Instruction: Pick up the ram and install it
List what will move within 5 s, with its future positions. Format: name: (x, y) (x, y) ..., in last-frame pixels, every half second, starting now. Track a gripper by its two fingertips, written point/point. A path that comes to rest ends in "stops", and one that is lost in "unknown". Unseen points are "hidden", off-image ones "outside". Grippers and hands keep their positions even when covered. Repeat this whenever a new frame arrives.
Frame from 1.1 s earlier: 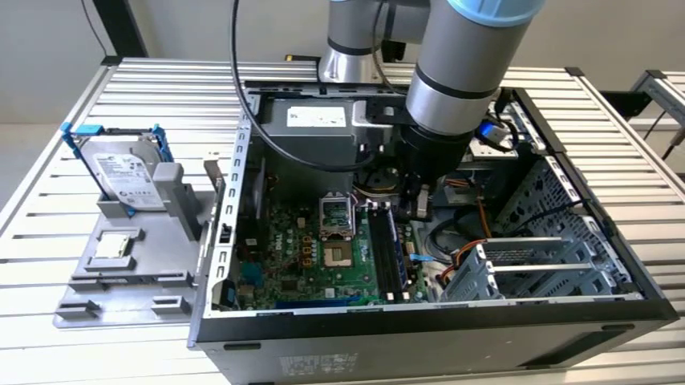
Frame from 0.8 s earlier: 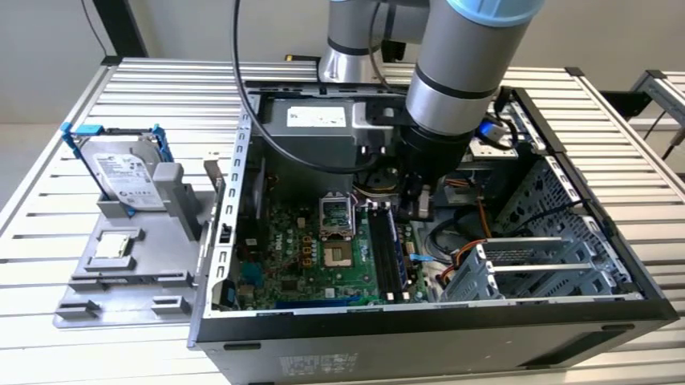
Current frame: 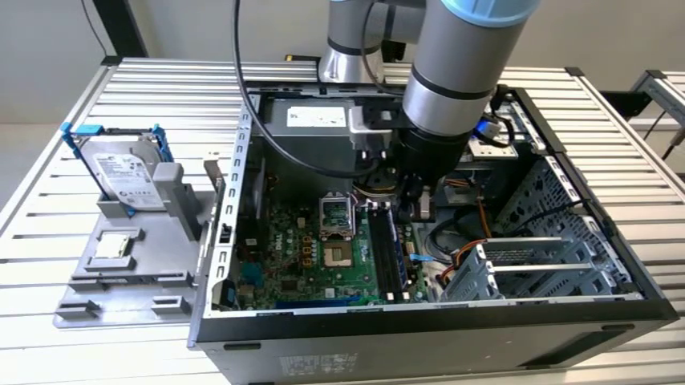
gripper: (400, 218)/(400, 218) (400, 218)/(400, 218) (403, 223)/(403, 223) (404, 231)/(404, 231) (402, 233)/(402, 233) (400, 233)/(400, 233) (399, 235)/(399, 235) (396, 235)/(396, 235) (394, 237)/(394, 237) (394, 234)/(394, 234) (398, 225)/(398, 225)

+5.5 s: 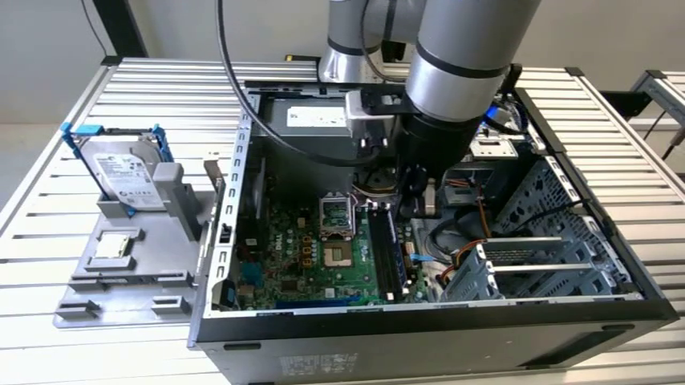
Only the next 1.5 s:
gripper: (401, 216)/(401, 216) (404, 206)/(404, 206) stops

